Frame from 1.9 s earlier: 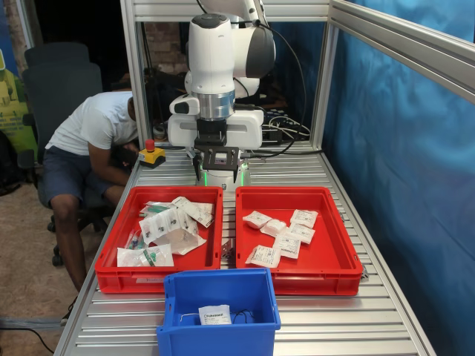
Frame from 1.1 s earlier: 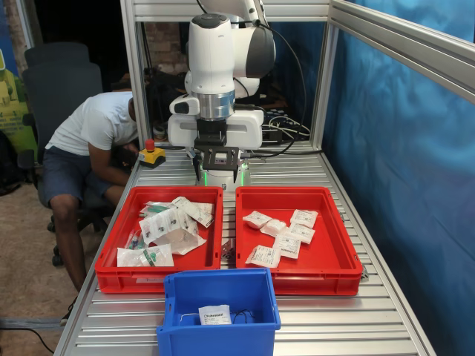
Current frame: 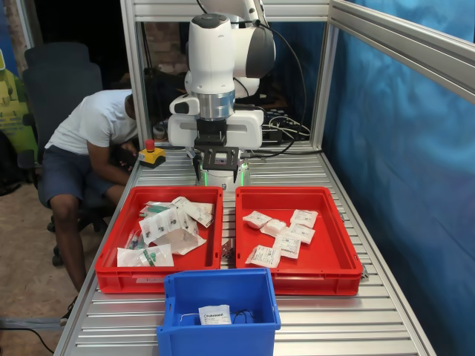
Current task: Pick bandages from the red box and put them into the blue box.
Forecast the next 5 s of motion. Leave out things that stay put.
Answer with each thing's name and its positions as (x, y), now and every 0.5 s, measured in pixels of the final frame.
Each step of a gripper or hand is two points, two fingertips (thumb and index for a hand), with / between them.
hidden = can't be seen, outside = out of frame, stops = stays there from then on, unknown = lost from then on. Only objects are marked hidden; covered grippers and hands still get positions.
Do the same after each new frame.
hand on the left: outside (132, 176)/(135, 182) (84, 181)/(79, 191) (62, 170)/(58, 178) (75, 151)/(78, 159) (75, 149)/(78, 156) (75, 148)/(78, 154) (77, 141)/(81, 148) (76, 123)/(81, 129) (72, 113)/(78, 120) (69, 103)/(75, 111)
hand on the right: (123, 146)/(134, 152) (119, 147)/(128, 154) (116, 152)/(115, 165) (112, 151)/(109, 165) (90, 148)/(94, 160) (86, 142)/(89, 154) (86, 140)/(87, 151) (86, 136)/(85, 146) (84, 121)/(79, 128) (79, 110)/(74, 116) (75, 99)/(68, 105)
gripper: (199, 173)/(233, 176) (199, 173)/(233, 176) (199, 173)/(233, 176) (199, 173)/(233, 176) (199, 173)/(233, 176) (199, 173)/(233, 176) (209, 174)/(243, 176) (245, 179)/(280, 178) (272, 191)/(305, 188) (275, 204)/(305, 201) (272, 222)/(301, 219)

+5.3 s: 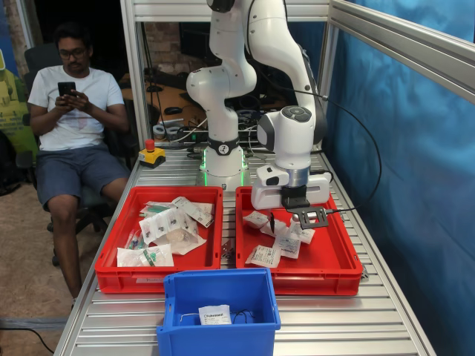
white bandage packet: (301, 233) (301, 233) (301, 233) (300, 233) (301, 233) (301, 234) (301, 234) (300, 233) (299, 233) (300, 232) (293, 226)
gripper: (273, 226)/(301, 223) (282, 225)/(310, 221) (287, 223)/(315, 219) (290, 224)/(317, 220) (286, 231)/(313, 227) (286, 232)/(312, 229) (285, 232)/(312, 229) (286, 233)/(311, 230) (292, 232)/(306, 230) (298, 231)/(303, 231) (290, 224)/(293, 223)

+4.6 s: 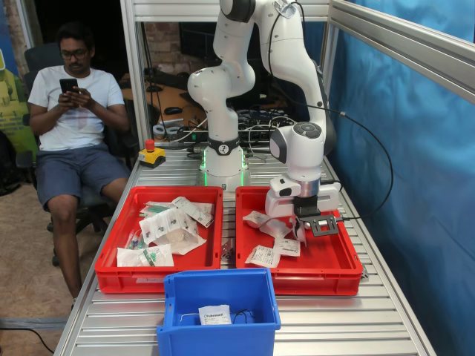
white bandage packet: (300, 232) (291, 225) (275, 184) (248, 187) (222, 189) (213, 205) (209, 223) (204, 238) (200, 240) (203, 282) (204, 324)
hand on the left: (68, 94)/(76, 103) (68, 94)/(76, 103) (68, 93)/(76, 102) (68, 94)/(76, 103) (68, 95)/(76, 104) (66, 95)/(75, 105) (63, 96)/(74, 106) (60, 97)/(72, 108) (58, 97)/(70, 109) (58, 98)/(70, 109) (54, 99)/(66, 109)
hand on the right: (76, 88)/(67, 94) (75, 89)/(67, 94) (74, 88)/(67, 93) (74, 89)/(67, 94) (74, 90)/(67, 95) (75, 91)/(68, 97) (75, 92)/(68, 98) (75, 93)/(68, 99) (74, 94)/(66, 100) (75, 95)/(67, 101) (143, 97)/(144, 101)
gripper: (298, 231)/(302, 231) (287, 218)/(291, 218) (273, 182)/(277, 181) (240, 168)/(245, 168) (219, 180)/(224, 180) (219, 209)/(225, 210) (218, 225)/(224, 226) (203, 233)/(209, 235) (198, 235)/(204, 237) (196, 233)/(208, 236) (189, 231)/(217, 238)

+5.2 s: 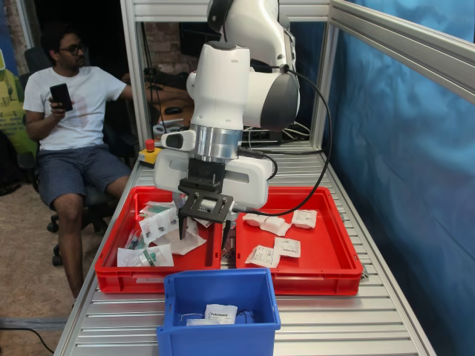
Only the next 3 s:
hand on the left: (51, 99)/(64, 109) (72, 134)/(76, 141) (69, 139)/(74, 146) (66, 144)/(71, 150) (63, 148)/(68, 154) stops
gripper: (187, 230)/(220, 239) (194, 221)/(234, 230) (220, 208)/(258, 213) (237, 194)/(274, 195) (242, 188)/(278, 187) (232, 182)/(269, 182) (233, 164)/(271, 162)

